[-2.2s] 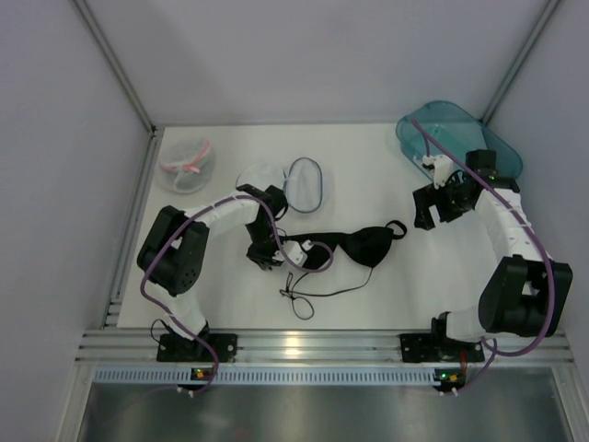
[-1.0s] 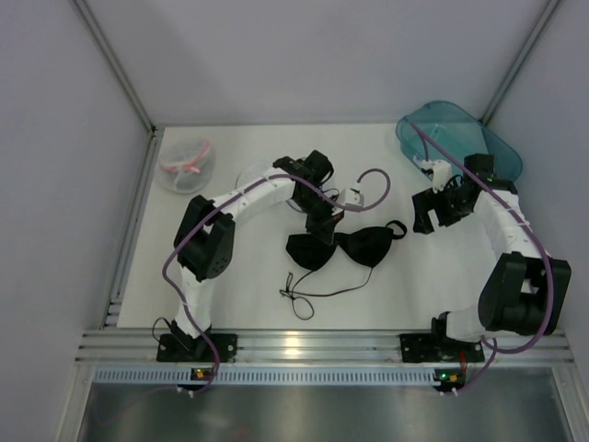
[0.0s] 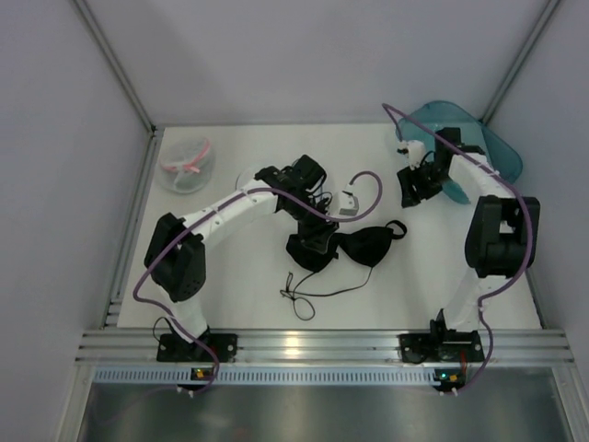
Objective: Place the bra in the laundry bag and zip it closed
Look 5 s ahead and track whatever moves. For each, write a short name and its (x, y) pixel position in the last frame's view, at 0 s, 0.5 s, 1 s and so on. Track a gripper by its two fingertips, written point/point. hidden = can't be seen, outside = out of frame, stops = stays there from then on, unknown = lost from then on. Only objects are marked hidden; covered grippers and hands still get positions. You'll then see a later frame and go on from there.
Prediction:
robot's left gripper: (325, 241)/(326, 252) (315, 249)/(317, 257) (303, 254)/(307, 260) (301, 251)/(304, 257) (301, 251)/(305, 257) (302, 250)/(307, 258) (302, 237)/(308, 247) (297, 231)/(304, 240) (276, 215)/(294, 233) (260, 210)/(282, 225) (252, 210)/(274, 224)
robot's right gripper: (403, 206)/(414, 199) (398, 228)/(405, 220) (408, 233)/(408, 233) (421, 228)/(421, 228) (408, 229)/(431, 222) (394, 211)/(404, 201) (395, 224)/(401, 216) (410, 209)/(411, 209) (415, 160)/(415, 160) (367, 208)/(367, 208) (343, 236)/(343, 236)

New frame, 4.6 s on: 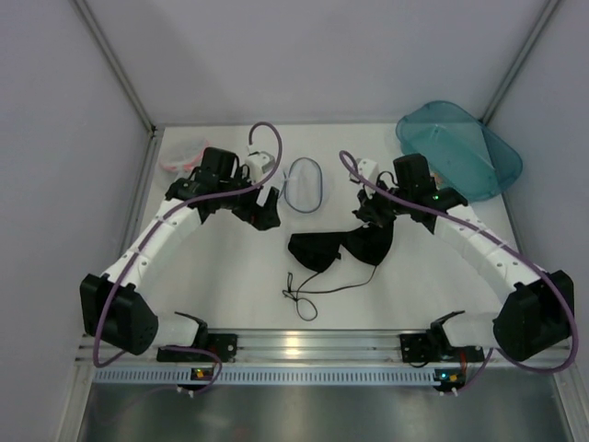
robot's left gripper: (258, 208)/(279, 223) (252, 211)/(274, 225) (251, 217)/(272, 234) (252, 239)/(260, 263) (282, 287)/(278, 299) (289, 296)/(284, 304) (292, 297)/(287, 304) (285, 306)/(285, 306) (303, 281)/(303, 281) (338, 244)/(338, 244) (356, 235)/(356, 235)
robot's right gripper: (357, 215)/(357, 215) (342, 243)/(342, 242) (340, 257)/(342, 253) (338, 263)/(348, 244) (363, 239)/(383, 222) (369, 235)/(390, 220) (370, 235)/(391, 220) (372, 234)/(393, 220) (372, 234)/(393, 220) (383, 227)/(408, 216) (394, 223)/(421, 214)

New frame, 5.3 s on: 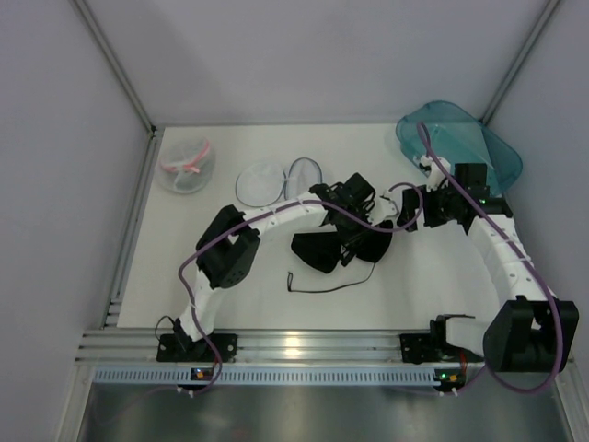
robot's left gripper: (355, 238)/(357, 244) (326, 212)/(331, 238) (280, 261)/(271, 284) (296, 278)/(284, 290) (290, 291)/(282, 298) (287, 295)/(287, 295) (330, 245)/(330, 245) (288, 217)/(288, 217) (290, 251)/(290, 251) (298, 248)/(298, 248) (339, 241)/(339, 241)
robot's right gripper: (399, 222)/(426, 214) (397, 224)/(423, 215) (394, 225)/(419, 216) (394, 227)/(418, 218) (394, 229)/(418, 220) (394, 229)/(418, 220) (393, 226)/(418, 218) (391, 228)/(414, 219) (388, 232)/(409, 223) (368, 234)/(385, 226) (394, 214)/(414, 212)

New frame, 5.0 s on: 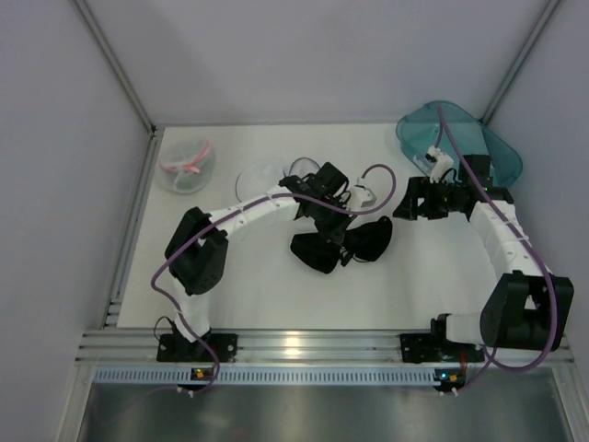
robot's left gripper: (341, 242)/(341, 242) (364, 244)/(366, 247) (322, 190)/(337, 207) (254, 221)/(269, 227) (252, 231)/(266, 236) (252, 232)/(266, 237) (223, 210)/(242, 208) (205, 200)/(224, 195) (205, 200)/(225, 195) stops
robot's right gripper: (395, 214)/(414, 212) (395, 217)/(415, 216) (394, 214)/(411, 212) (383, 216)/(400, 210) (382, 237)/(390, 234) (369, 219)/(382, 214) (349, 208)/(367, 191) (303, 277)/(313, 250) (304, 276)/(312, 255) (313, 262)/(314, 259) (316, 244)/(316, 243)

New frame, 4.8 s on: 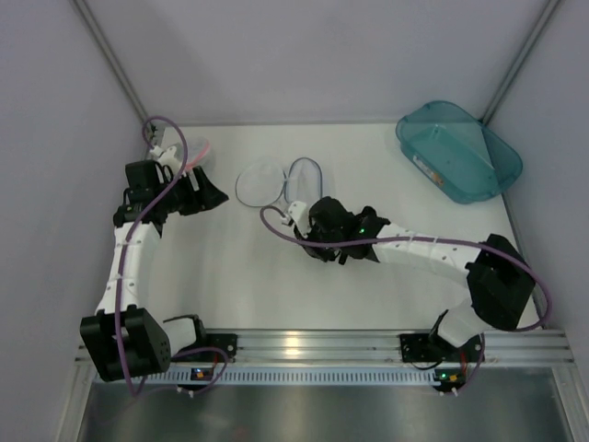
black bra: (344, 237) (356, 232) (367, 230) (376, 231) (380, 230) (380, 230) (380, 230) (369, 237) (357, 245) stops
robot's left gripper: (209, 201)/(227, 196) (216, 199)/(235, 198) (245, 198)/(263, 205) (264, 206)/(281, 217) (268, 208)/(285, 220) (276, 213)/(292, 227) (304, 218)/(316, 232) (294, 237)/(305, 251) (312, 247)/(321, 257) (334, 242)/(341, 251) (344, 246)/(351, 255)
robot's right gripper: (310, 249)/(310, 249) (338, 237)/(338, 237) (351, 227)/(351, 227) (375, 223)/(376, 224) (386, 219)/(392, 222) (395, 213)/(415, 217) (389, 216)/(407, 225) (360, 231)/(376, 238) (353, 236)/(369, 242) (353, 233)/(369, 239) (355, 236)/(361, 239)

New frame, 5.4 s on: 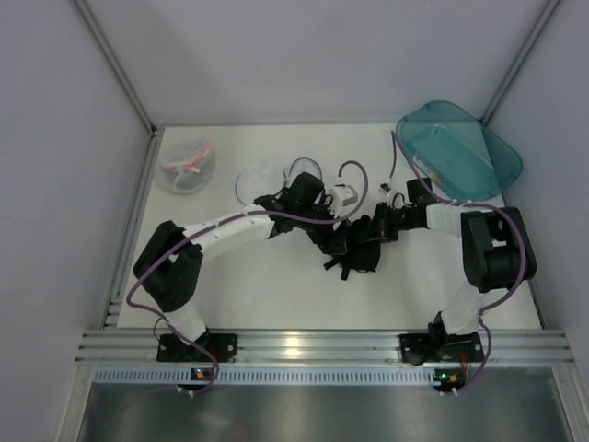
black bra: (354, 247) (351, 202) (334, 187) (316, 172) (311, 166) (314, 169) (312, 167) (303, 187) (291, 202) (279, 215) (273, 226)
white mesh laundry bag with blue trim: (281, 185) (281, 185) (281, 185) (281, 185) (283, 184) (287, 187) (278, 193) (278, 199) (274, 205) (262, 215) (255, 222)
robot's left gripper: (334, 236)/(345, 251) (249, 184)/(272, 189) (224, 194)/(242, 188) (229, 200)/(243, 192) (240, 193)/(248, 187) (245, 196)/(245, 196) (236, 175)/(236, 175) (238, 180)/(238, 180) (251, 174)/(251, 174) (256, 174)/(256, 174) (251, 181)/(251, 181)
robot's right gripper: (358, 241)/(358, 241) (357, 191)/(357, 191) (329, 150)/(329, 150) (312, 161)/(313, 161) (316, 162)/(316, 162) (318, 165)/(318, 165) (321, 160)/(321, 160) (306, 182)/(307, 182) (297, 199)/(297, 199) (271, 206)/(272, 206) (260, 236)/(261, 236)

